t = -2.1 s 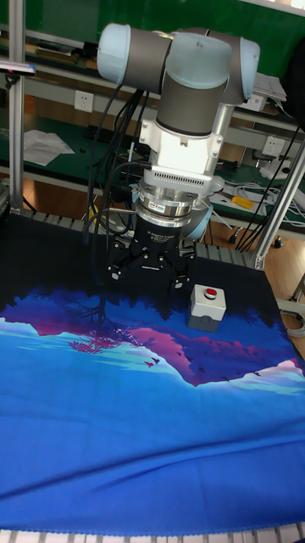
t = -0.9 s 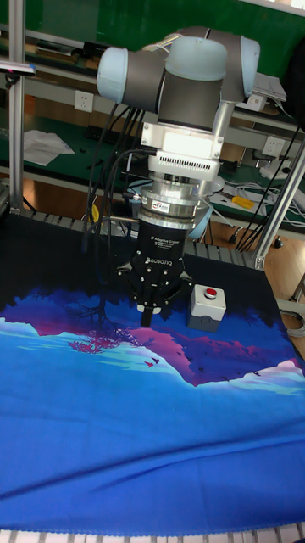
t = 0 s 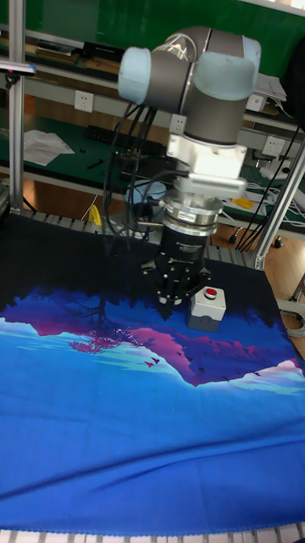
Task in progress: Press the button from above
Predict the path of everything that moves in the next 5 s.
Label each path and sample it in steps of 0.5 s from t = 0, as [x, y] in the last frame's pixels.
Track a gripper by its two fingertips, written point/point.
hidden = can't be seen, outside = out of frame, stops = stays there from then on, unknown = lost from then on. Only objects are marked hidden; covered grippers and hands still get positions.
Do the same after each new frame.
black two-finger gripper: [165, 316]/[169, 317] [178, 303]/[182, 304] [185, 298]/[188, 299] [187, 299]/[191, 299] [177, 299]/[181, 300] [182, 307]/[185, 307] [188, 312]/[192, 313] [201, 303]/[204, 304] [214, 295]/[217, 295] [217, 293]/[220, 293] [216, 293]/[219, 293]

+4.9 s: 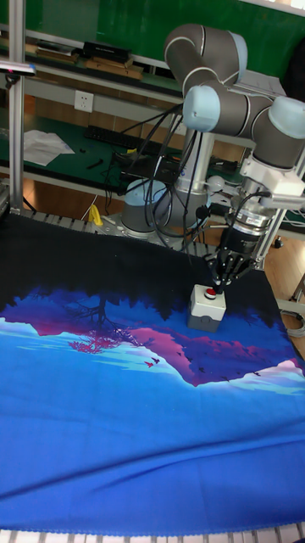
black two-finger gripper: [217, 293]/[220, 293] [213, 292]/[216, 292] [209, 291]/[213, 291] [208, 290]/[211, 291] [208, 290]/[211, 291] [208, 290]/[211, 291] [209, 291]/[212, 292] [210, 292]/[213, 293] [211, 291]/[214, 292] [212, 291]/[215, 292] [214, 288]/[217, 289]

